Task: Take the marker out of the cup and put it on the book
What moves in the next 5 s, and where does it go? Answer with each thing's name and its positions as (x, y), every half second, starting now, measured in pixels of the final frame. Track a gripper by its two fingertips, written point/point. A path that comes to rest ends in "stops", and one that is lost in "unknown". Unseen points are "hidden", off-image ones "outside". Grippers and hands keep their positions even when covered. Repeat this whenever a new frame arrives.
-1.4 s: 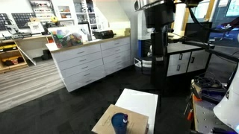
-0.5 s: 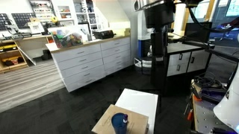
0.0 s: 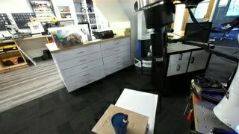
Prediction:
black two-finger robot gripper: (159, 67)/(158, 61) (150, 70)/(151, 65) (141, 73)/(144, 68) (134, 79)/(138, 73) (133, 84)/(137, 77) (133, 89)/(136, 81) (134, 93)/(136, 85) (133, 99)/(134, 90) (131, 104)/(132, 95) (128, 108)/(130, 99) (127, 114)/(129, 104)

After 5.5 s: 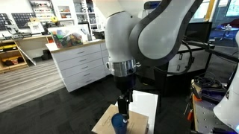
purple and white marker: (124, 122) (124, 122) (124, 122) (124, 122) (124, 122) (124, 121) (122, 120) (122, 117) (120, 110) (117, 101) (115, 95)
black two-finger robot gripper: (126, 118)/(128, 108) (123, 123)/(126, 112) (122, 126)/(126, 115) (121, 127)/(125, 116) (122, 124)/(125, 117) (123, 120)/(125, 117) (122, 118)/(123, 115) (121, 114)/(122, 111) (119, 107)/(121, 104) (115, 98)/(118, 95) (113, 91)/(116, 89)

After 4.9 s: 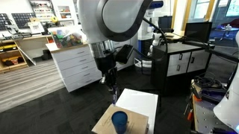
purple and white marker: (114, 95) (117, 93) (124, 92) (127, 92) (124, 94) (125, 99) (126, 104) (127, 109) (127, 110) (124, 106) (121, 100)
black two-finger robot gripper: (113, 91)/(116, 89) (115, 89)/(118, 87) (122, 89)/(125, 87) (126, 89)/(128, 87) (123, 91)/(125, 90) (124, 98)/(126, 96) (125, 104)/(127, 102) (126, 108)/(128, 106) (126, 109)/(129, 107) (122, 108)/(125, 106) (118, 104)/(122, 101)

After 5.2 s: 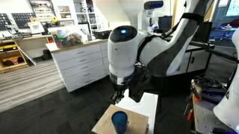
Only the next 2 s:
purple and white marker: (120, 98) (130, 116) (130, 119) (130, 119) (131, 117)
black two-finger robot gripper: (116, 102)/(122, 99) (113, 103)/(123, 97) (114, 104)/(126, 98) (116, 105)/(129, 100) (117, 106)/(131, 101)

